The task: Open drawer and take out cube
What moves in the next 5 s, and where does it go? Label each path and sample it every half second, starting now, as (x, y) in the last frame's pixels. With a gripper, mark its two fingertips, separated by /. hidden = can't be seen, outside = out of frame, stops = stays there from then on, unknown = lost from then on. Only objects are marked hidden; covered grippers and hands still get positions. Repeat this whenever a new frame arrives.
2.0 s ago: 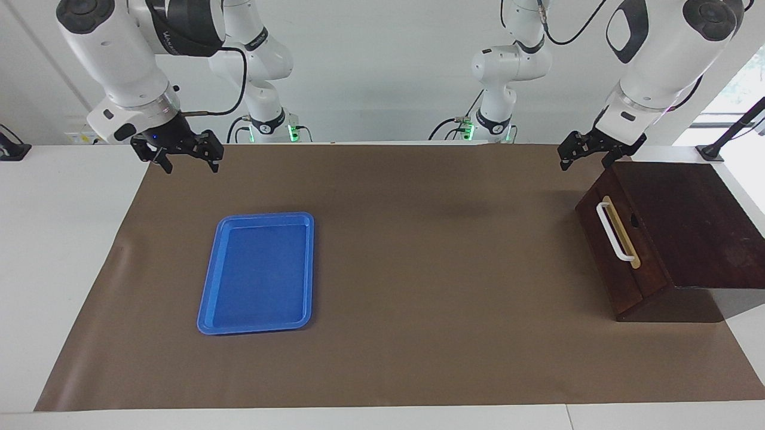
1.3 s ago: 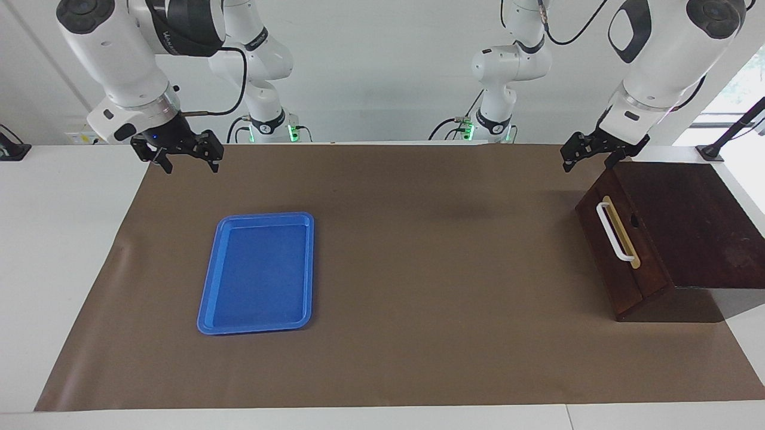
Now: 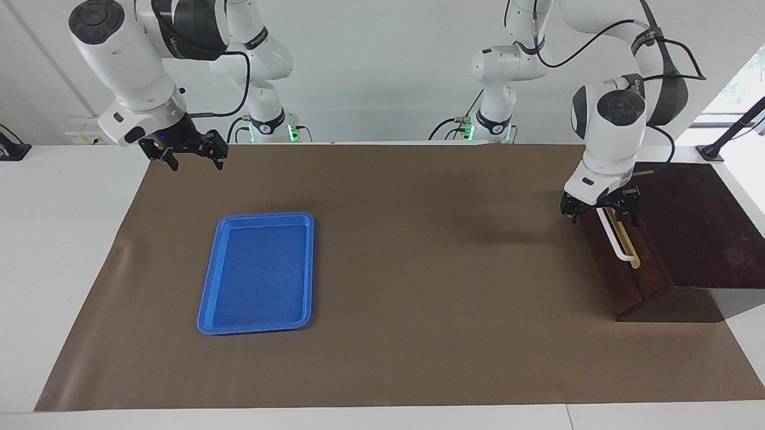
wooden drawer with white handle: (653, 238) (653, 238) (653, 238) (637, 238) (616, 237) (605, 237) stops
yellow cube: hidden hidden hidden (634, 221) (610, 220) (597, 220) stops
robot's left gripper: (577, 220)/(617, 217) (579, 230)/(618, 228) (575, 236)/(613, 235) (554, 240)/(591, 237) (527, 241)/(563, 238) (517, 241)/(552, 237) (514, 241)/(550, 237) (527, 233)/(565, 226) (596, 217)/(620, 196) (620, 225)/(616, 197) (614, 234)/(603, 206)
robot's right gripper: (177, 167)/(219, 166) (168, 168)/(208, 173) (188, 164)/(206, 187) (255, 183)/(255, 214) (300, 203)/(294, 237) (303, 204)/(297, 239) (304, 203)/(298, 238) (306, 203)/(300, 238) (313, 201)/(309, 235) (333, 198)/(334, 230) (348, 197)/(354, 228)

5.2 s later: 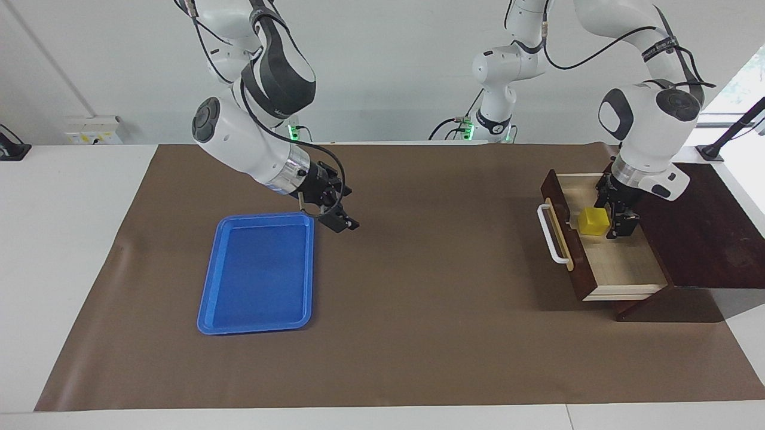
yellow cube: (593, 221) (593, 223) (572, 215) (511, 210) (455, 209) (435, 209) stops
robot's left gripper: (613, 236)/(601, 208) (607, 234)/(600, 218) (604, 221)/(596, 202) (528, 221)/(517, 202) (466, 218)/(456, 201) (450, 219)/(440, 203) (446, 220)/(436, 203) stops
robot's right gripper: (349, 195)/(356, 226) (349, 190)/(357, 221) (349, 190)/(357, 221) (348, 190)/(356, 221) (350, 191)/(358, 221) (366, 188)/(375, 217) (391, 192)/(402, 221) (401, 196)/(413, 225) (408, 199)/(419, 228) (416, 195)/(429, 223) (420, 202)/(428, 219)

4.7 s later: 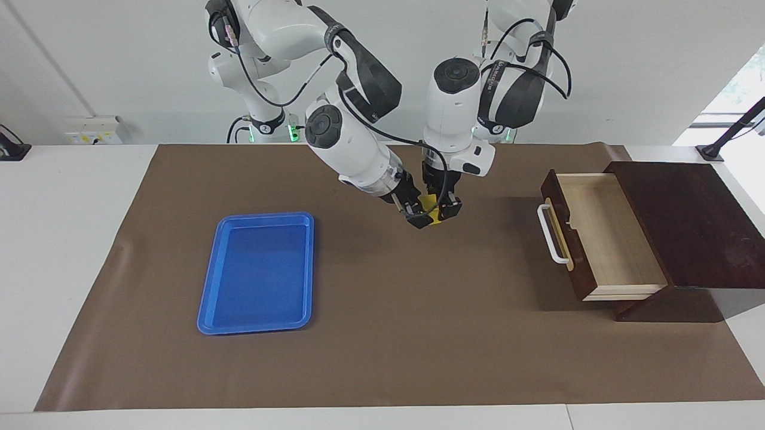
wooden drawer with white handle: (600, 237) (600, 237) (600, 237) (600, 237) (600, 237) (602, 236) (616, 235) (641, 237) (652, 238) stops
yellow cube: (430, 210) (430, 210) (413, 219) (362, 241) (277, 258) (257, 264) (262, 262) stops
robot's left gripper: (443, 219)/(433, 203) (443, 219)/(434, 203) (449, 224)/(434, 199) (510, 243)/(494, 212) (555, 252)/(542, 220) (573, 253)/(563, 221) (588, 252)/(577, 220) (626, 250)/(613, 219) (638, 250)/(625, 219) (630, 238)/(626, 207) (578, 187)/(602, 166)
robot's right gripper: (418, 197)/(429, 222) (420, 202)/(428, 219) (405, 210)/(411, 229) (342, 237)/(345, 257) (242, 256)/(239, 276) (255, 255)/(252, 273) (257, 254)/(255, 272) (258, 245)/(256, 275) (231, 216)/(232, 246) (190, 164)/(211, 185) (173, 160)/(213, 165)

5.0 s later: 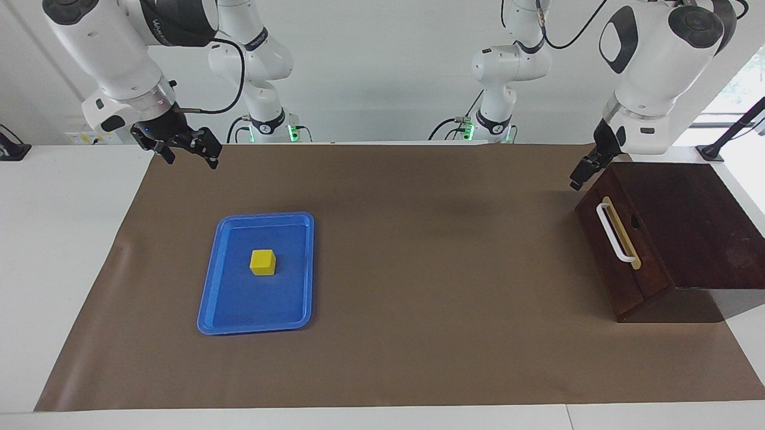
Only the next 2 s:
robot's left gripper: (575, 185)/(600, 165) (559, 177)/(593, 166) (555, 174)/(591, 165) (553, 169)/(590, 163) (556, 167)/(595, 164)

